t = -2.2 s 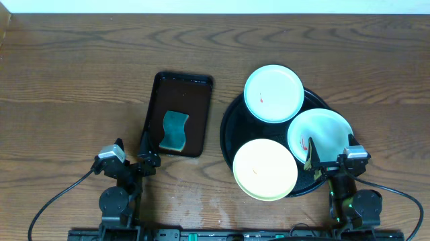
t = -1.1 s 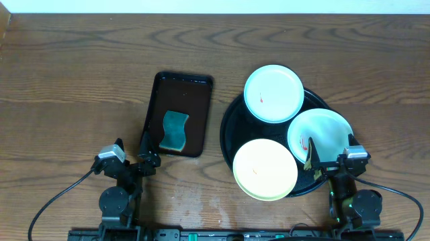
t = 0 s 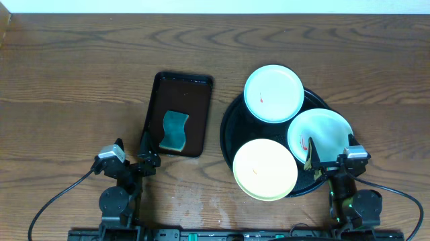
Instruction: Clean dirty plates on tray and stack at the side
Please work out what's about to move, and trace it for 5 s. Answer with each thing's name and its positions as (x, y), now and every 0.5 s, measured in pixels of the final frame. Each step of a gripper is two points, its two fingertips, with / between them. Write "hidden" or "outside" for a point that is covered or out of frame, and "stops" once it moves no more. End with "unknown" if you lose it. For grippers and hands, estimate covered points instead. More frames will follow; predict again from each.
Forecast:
robot's left gripper: (119, 140)/(145, 134) (119, 140)/(145, 134) (119, 140)/(145, 134) (119, 140)/(145, 134) (119, 140)/(145, 134) (119, 140)/(145, 134) (119, 140)/(145, 134) (119, 140)/(145, 134) (119, 140)/(145, 134) (123, 130)/(150, 128) (120, 117)/(154, 109)
robot's right gripper: (311, 138)/(348, 135) (311, 138)/(348, 135) (311, 138)/(348, 135) (311, 138)/(348, 135) (311, 138)/(348, 135) (311, 138)/(348, 135) (311, 138)/(348, 135) (311, 138)/(348, 135) (311, 138)/(348, 135) (308, 138)/(346, 130) (303, 128)/(339, 120)

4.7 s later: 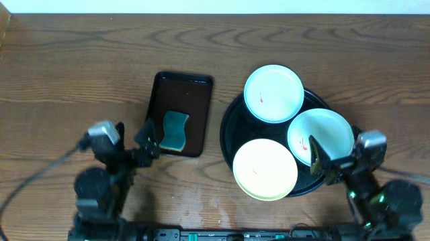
green and yellow sponge: (174, 131) (174, 131) (174, 131) (173, 131) (174, 130) (175, 130) (178, 124) (184, 123) (203, 124) (241, 136) (260, 144)
yellow plate: (265, 169) (265, 169) (265, 169) (265, 169) (265, 169) (265, 169) (265, 169) (264, 167) (261, 155) (259, 151) (259, 151)
robot's left gripper: (121, 122)/(149, 118) (129, 125)/(162, 117) (163, 130)/(185, 129) (172, 128)/(174, 128) (162, 124)/(180, 123) (172, 130)/(174, 130) (172, 120)/(174, 120) (178, 122)/(179, 122) (201, 122)/(203, 123) (238, 135)/(240, 135) (266, 148)/(267, 148)
robot's right gripper: (311, 136)/(350, 127) (290, 126)/(320, 118) (286, 125)/(306, 120) (287, 132)/(306, 128) (286, 129)/(310, 124) (290, 134)/(310, 131) (282, 168)/(295, 168) (288, 179)/(292, 179) (289, 156)/(289, 156) stops

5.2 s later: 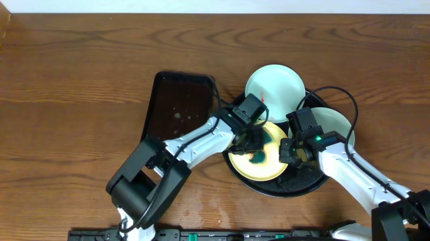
green and yellow sponge: (259, 144) (244, 137) (266, 146) (268, 152) (268, 154) (266, 154) (257, 149) (223, 121) (181, 111) (177, 124) (177, 124)
yellow plate: (259, 151) (259, 149) (262, 150) (262, 151) (262, 151) (261, 150) (260, 149) (259, 149) (260, 149) (268, 146) (284, 122)
robot's left gripper: (254, 147)/(256, 147) (232, 139)/(234, 139) (268, 147)/(270, 146) (241, 151)/(243, 151) (249, 141)/(250, 141) (267, 159)/(269, 158) (254, 152)/(256, 152) (223, 116)/(225, 116) (170, 108)/(174, 108) (158, 107)/(183, 104) (152, 103)/(181, 99)
robot's right gripper: (290, 153)/(290, 153) (288, 153)/(288, 153) (292, 154)/(292, 154) (291, 154)/(291, 154) (289, 154)/(289, 154) (291, 154)/(291, 154) (290, 154)/(290, 154) (290, 154)/(290, 154) (290, 152)/(290, 152) (301, 139)/(301, 139) (317, 117)/(317, 117)

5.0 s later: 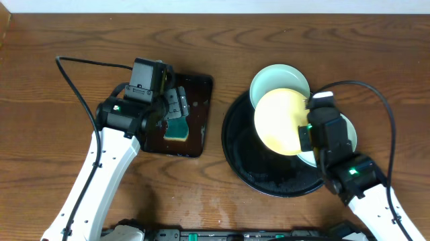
yellow plate: (285, 122) (269, 127) (267, 124) (269, 123) (269, 123) (272, 123) (276, 124) (329, 117) (404, 117) (396, 129) (395, 129)
robot's right gripper: (318, 117)/(318, 117) (294, 120)/(294, 120) (286, 120)/(286, 120) (288, 119)/(288, 119) (288, 119)/(288, 119) (288, 117)/(288, 117) (293, 119)/(293, 119) (367, 119)/(367, 119) outside (415, 134)/(423, 152) (348, 132)/(365, 144)

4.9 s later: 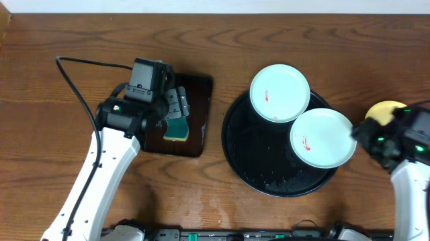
pale mint plate: (323, 138) (323, 137) (319, 132) (287, 140) (278, 149) stops
pale mint plate: (279, 93) (278, 93) (271, 92) stops
robot's left gripper: (152, 103)/(181, 99) (152, 103)/(181, 99) (152, 103)/(181, 99) (152, 103)/(181, 99) (151, 105)/(181, 100) (162, 118)/(185, 114) (177, 127)/(178, 127) (164, 115)/(184, 112) (174, 116)/(176, 116) (164, 123)/(184, 121) (175, 131)/(176, 131)
robot's right gripper: (352, 129)/(367, 142) (351, 132)/(366, 139) (352, 142)/(352, 142) (316, 149)/(316, 149) (301, 148)/(311, 148) (299, 143)/(311, 143) (299, 145)/(310, 145) (300, 146)/(310, 146) (300, 146)/(310, 146) (300, 147)/(310, 147) (302, 148)/(314, 149)

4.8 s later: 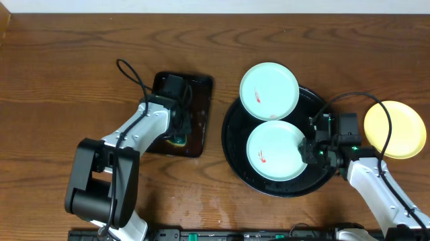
green and yellow sponge: (177, 129) (184, 123) (214, 124) (254, 142) (262, 145) (261, 138) (270, 137) (269, 135) (267, 132) (264, 133) (256, 141)
pale mint plate: (277, 151) (277, 151) (277, 150) (276, 149) (273, 147) (271, 145) stops
pale mint plate: (269, 92) (269, 92) (269, 91) (271, 90) (278, 89) (283, 88) stops
robot's left gripper: (175, 130)/(177, 130) (175, 127)/(176, 127) (212, 124)/(213, 124) (264, 142)/(266, 142) (259, 151)/(261, 151) (247, 135)/(249, 136) (275, 146)/(276, 146) (245, 144)/(247, 144) (248, 130)/(250, 130) (266, 131)/(269, 132) (252, 150)/(254, 150)
robot's right gripper: (300, 147)/(310, 147) (305, 148)/(315, 149) (306, 145)/(307, 146) (305, 146)/(305, 146) (303, 148)/(303, 148) stops

